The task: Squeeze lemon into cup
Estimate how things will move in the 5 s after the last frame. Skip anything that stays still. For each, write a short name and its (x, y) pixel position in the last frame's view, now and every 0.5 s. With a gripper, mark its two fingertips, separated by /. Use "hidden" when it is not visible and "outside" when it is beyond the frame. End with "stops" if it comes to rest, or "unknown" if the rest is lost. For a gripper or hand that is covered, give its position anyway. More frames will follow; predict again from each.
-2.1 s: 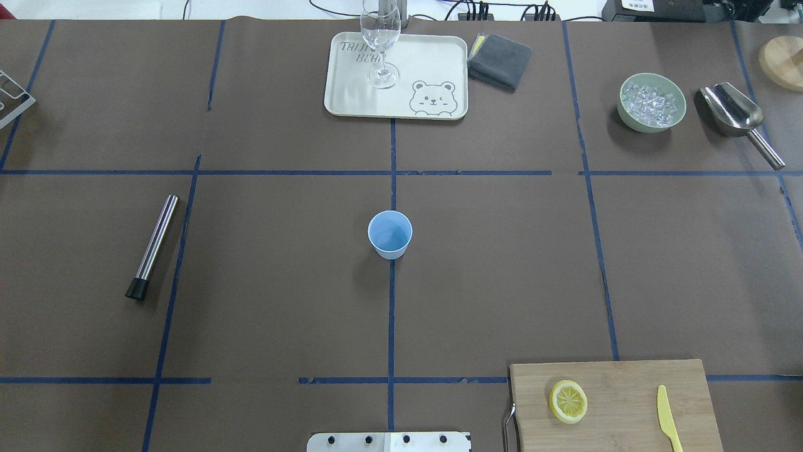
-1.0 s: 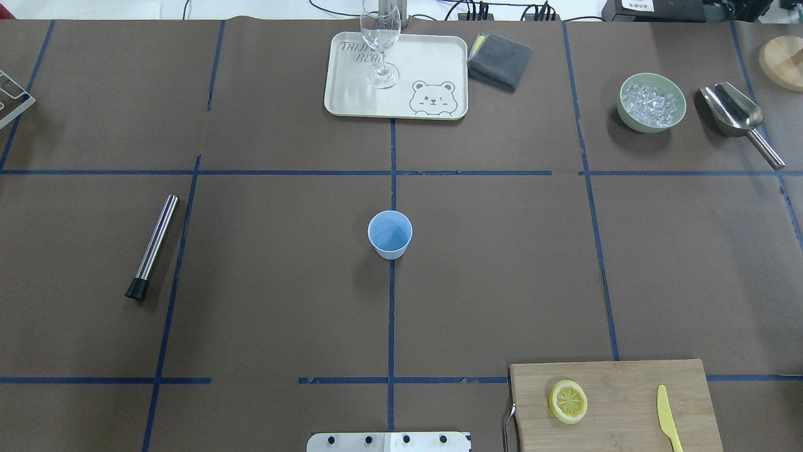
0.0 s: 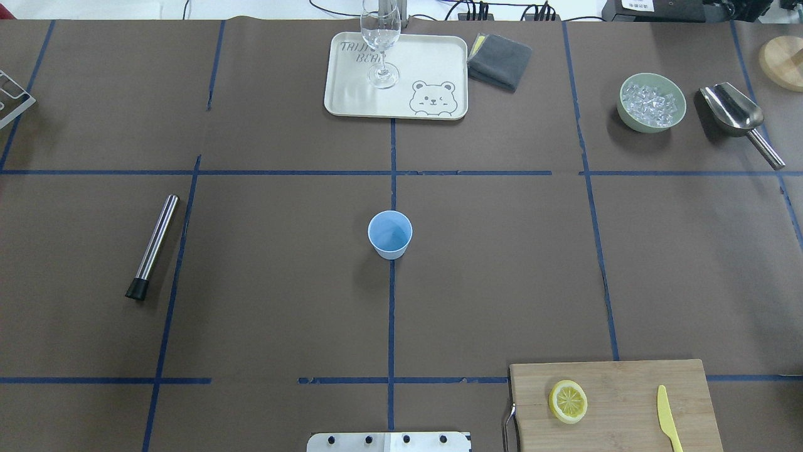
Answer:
robot's right gripper: outside (783, 173)/outside (692, 236)/(739, 218) (668, 303)/(717, 288) (609, 346)/(661, 337) (568, 382)/(620, 377) (542, 387)/(593, 383) (539, 395)/(590, 391) (541, 403)/(587, 398) (544, 403)/(587, 399) (548, 403)/(585, 399)

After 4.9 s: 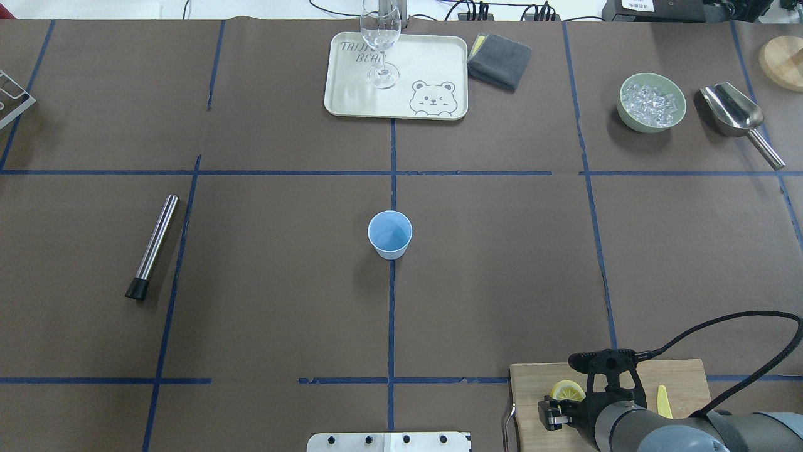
lemon slice: (568, 401) (567, 399) (563, 394) (568, 392) (574, 386) hidden hidden hidden (383, 226) (385, 236) (388, 237)
robot's right gripper: (547, 403)/(585, 399) (549, 402)/(582, 399) (549, 399)/(573, 397) (560, 393)/(562, 393) (559, 384)/(561, 384) (485, 335)/(487, 335) (422, 262)/(425, 262) (386, 217)/(389, 217) (376, 219)/(396, 218) (367, 220)/(406, 219) (383, 201)/(434, 197)

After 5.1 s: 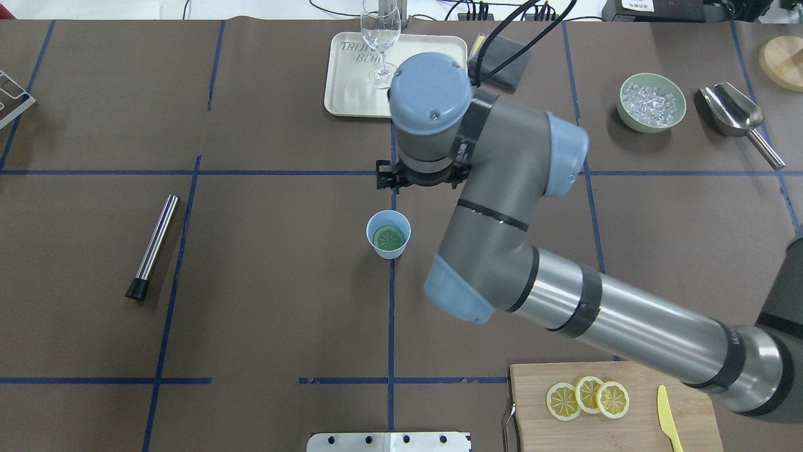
robot's left gripper: outside outside outside (36, 109)/(76, 128) (101, 161)/(144, 168) (136, 195)/(173, 201) (142, 203)/(174, 208) (148, 201)/(178, 207) (153, 202)/(181, 207) (156, 205)/(184, 210) (159, 206)/(182, 211)
robot's right gripper: (396, 192)/(448, 187) (514, 132)/(564, 120) (654, 119)/(705, 104) (761, 151)/outside (786, 162)/outside (797, 162)/outside outside stops

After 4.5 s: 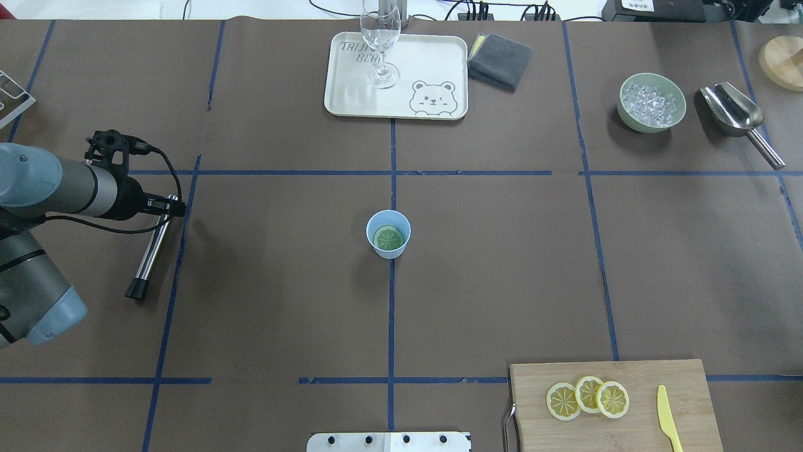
steel muddler with black tip: (152, 247) (152, 248) (152, 248) (155, 238) (160, 217) (200, 173) (237, 143) (315, 116) (376, 134) (388, 157) (382, 163)
robot's left gripper: (157, 205)/(184, 210) (160, 207)/(181, 211) (165, 208)/(177, 210) (166, 205)/(178, 207) (171, 179)/(183, 182) (207, 127)/(219, 130) (250, 81)/(259, 88) (304, 51)/(311, 59) (370, 79)/(377, 91) (384, 117)/(391, 129) (378, 123)/(387, 135)

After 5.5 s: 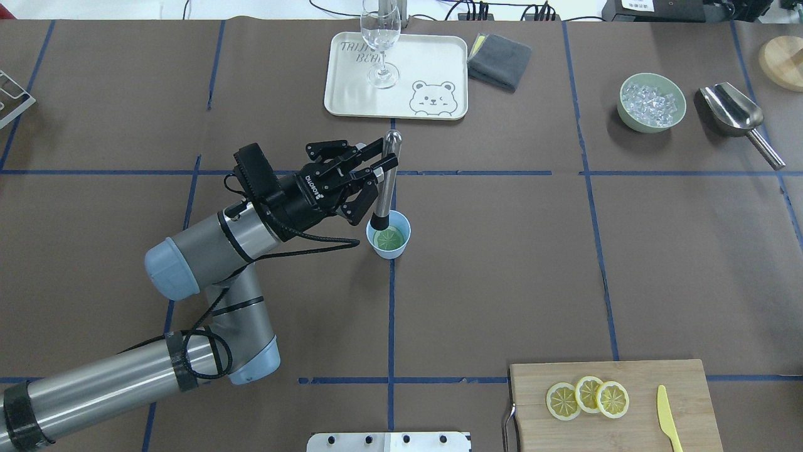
steel muddler with black tip: (386, 180) (388, 199) (390, 207) (377, 183) (364, 160) (342, 164) (265, 183) (173, 213) (116, 246) (124, 248) (134, 245)
robot's left gripper: (384, 142)/(393, 155) (388, 166)/(397, 177) (392, 173)/(401, 185) (387, 137)/(396, 150) (368, 113)/(378, 124) (341, 119)/(353, 126) (261, 132)/(274, 136) (169, 176)/(182, 179) (124, 204)/(139, 206) (126, 209)/(140, 210) (135, 204)/(150, 206)

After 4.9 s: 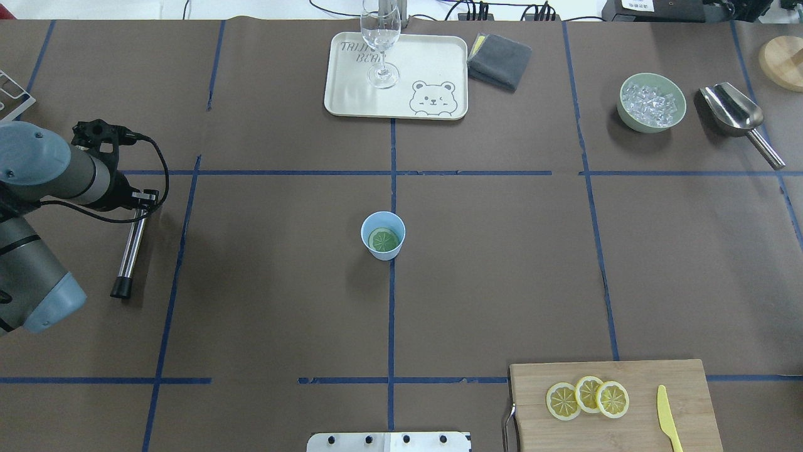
robot's left gripper: (134, 205)/(149, 206) (117, 194)/(161, 201) (27, 144)/(74, 162) outside outside outside outside outside stops

